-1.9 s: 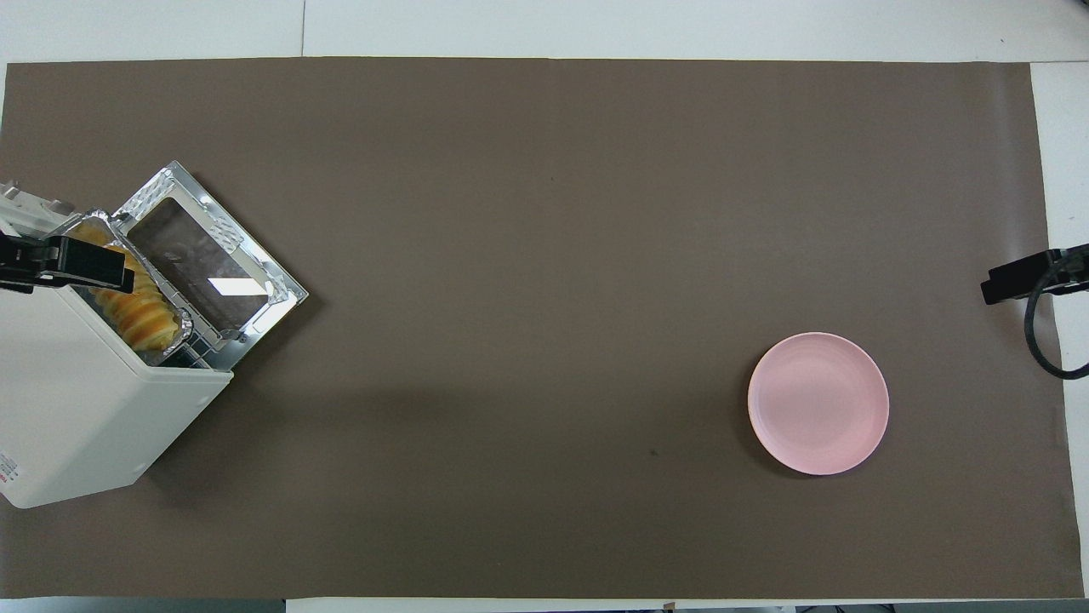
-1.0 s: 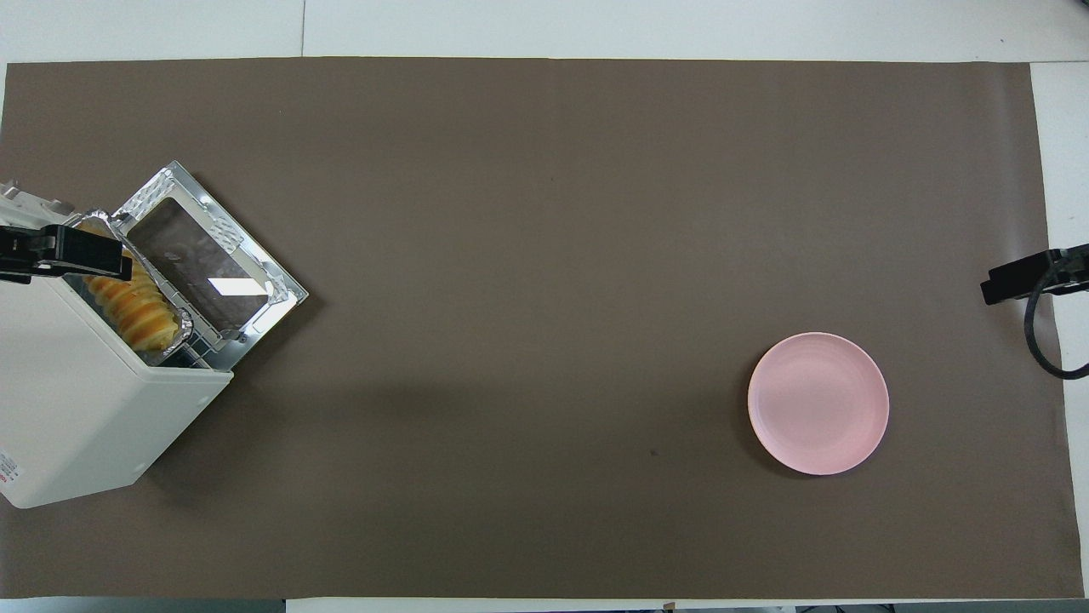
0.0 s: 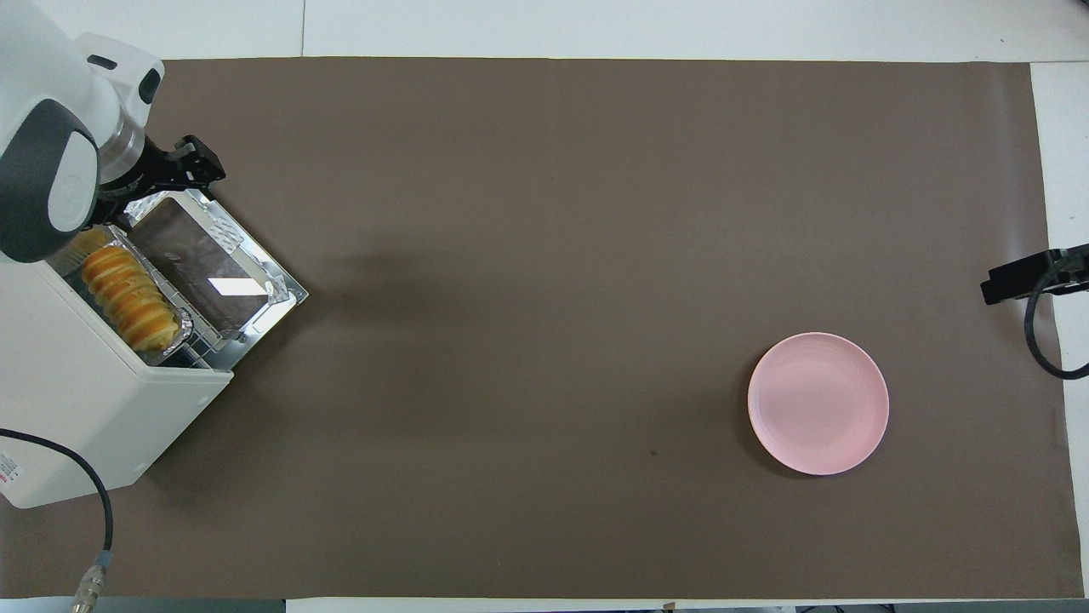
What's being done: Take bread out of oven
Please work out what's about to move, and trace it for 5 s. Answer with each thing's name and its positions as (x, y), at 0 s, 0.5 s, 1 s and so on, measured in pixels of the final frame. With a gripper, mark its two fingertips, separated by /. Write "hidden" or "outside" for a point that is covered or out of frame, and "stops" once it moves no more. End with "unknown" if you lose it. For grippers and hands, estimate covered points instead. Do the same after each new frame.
foil tray: (117, 289) (117, 289) (117, 289) (122, 289) (142, 276) hidden (526, 283) (512, 279) stops
golden ridged bread roll: (129, 296) (129, 296) (129, 296) (134, 294) (156, 270) hidden (538, 295) hidden (522, 281) stops
robot's left gripper: (202, 193)/(126, 223) (208, 231)/(140, 261) (204, 244)/(138, 275) (207, 255)/(153, 282) (189, 250)/(187, 251) (394, 204)/(392, 204) (555, 302)/(553, 302) (555, 279)/(552, 279) (481, 190)/(415, 206) (205, 227)/(111, 246) (102, 291)/(6, 306)
robot's right gripper: (1085, 279)/(991, 292) (1085, 279)/(991, 292) (1085, 279)/(991, 292) (1085, 279)/(991, 292) (1087, 279)/(994, 292) outside/(996, 301) outside/(1008, 301) outside/(1008, 301) (1066, 276)/(973, 287) (867, 252)/(785, 254) (723, 247)/(651, 243)

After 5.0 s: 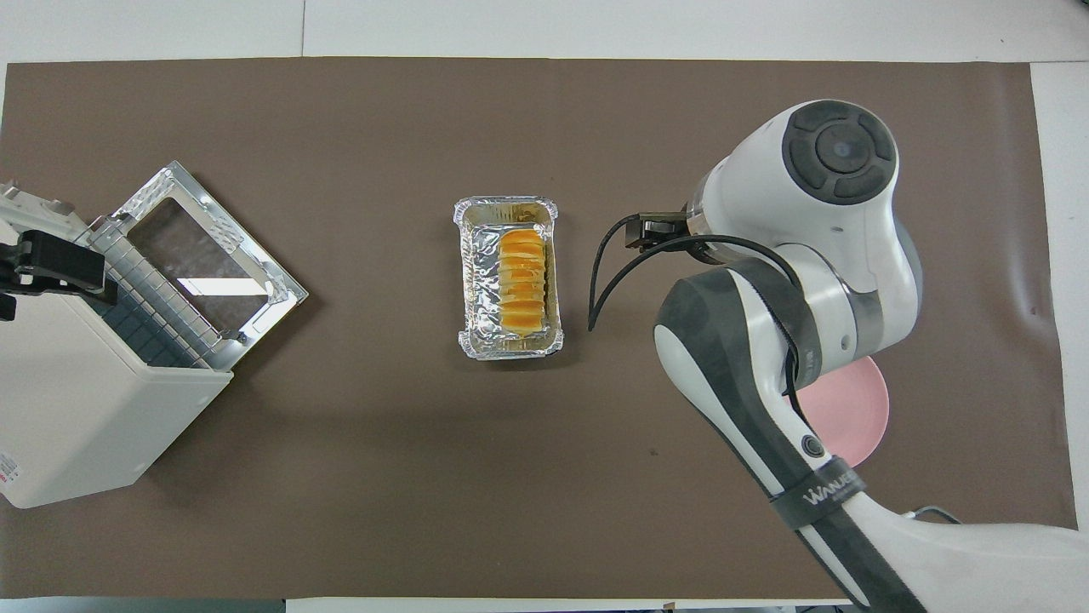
foil tray: (509, 278) (509, 278) (509, 278) (510, 277) (521, 270) (550, 238) (623, 190) (727, 179) (746, 189) (753, 189) (759, 189)
golden ridged bread roll: (522, 281) (522, 281) (522, 281) (523, 281) (534, 274) (562, 246) (633, 204) (735, 186) (753, 194) (758, 194) (763, 195)
robot's left gripper: (105, 293)/(9, 308) (138, 299)/(43, 308) (163, 302)/(68, 306) (152, 297)/(56, 303) stops
robot's right gripper: (717, 248)/(646, 244) (613, 263)/(551, 250) (588, 262)/(528, 250) (589, 264)/(536, 255) (560, 257)/(553, 256) (563, 246)/(562, 246) (667, 177)/(666, 177) (774, 155)/(773, 155) (787, 169)/(786, 169) (788, 167)/(787, 167) (803, 167)/(783, 170)

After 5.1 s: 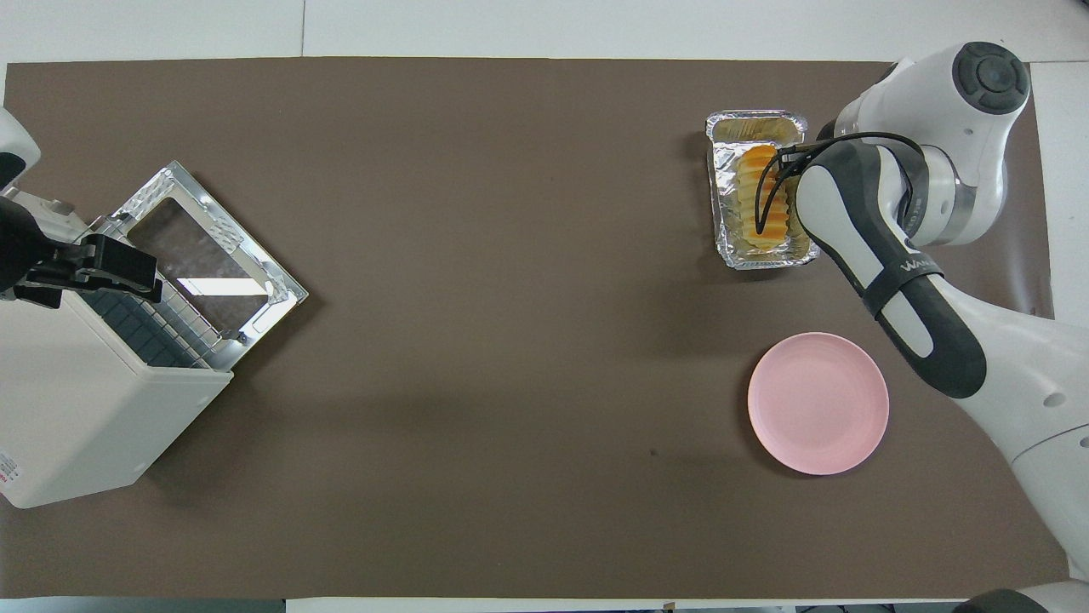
golden ridged bread roll: (764, 196) (764, 196) (761, 196) (759, 196) (758, 195) (754, 193) (755, 188) (797, 198) (853, 284) (842, 345) (814, 370)
robot's right gripper: (809, 169)/(780, 172) (812, 165)/(751, 173) (799, 179)/(740, 187) (787, 183)/(729, 190) (781, 187)/(730, 193) (763, 187)/(753, 188) (769, 179)/(763, 179) (801, 181)/(795, 182) (864, 269)/(858, 270) (844, 345)/(838, 345) (815, 363)/(809, 364)

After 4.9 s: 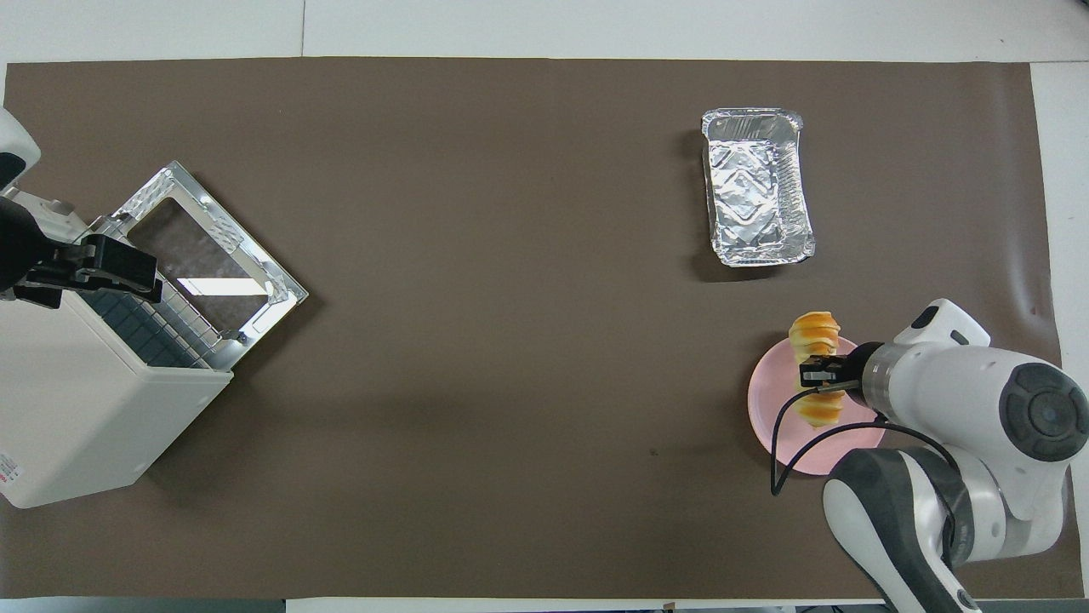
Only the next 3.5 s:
golden ridged bread roll: (818, 368) (796, 376) stops
robot's right gripper: (823, 359)/(817, 360) (802, 369)/(797, 370) (816, 367)/(783, 371) (850, 348)/(785, 356) (975, 279)/(890, 286) (1077, 284)/(982, 296) outside/(996, 295) outside/(997, 291)

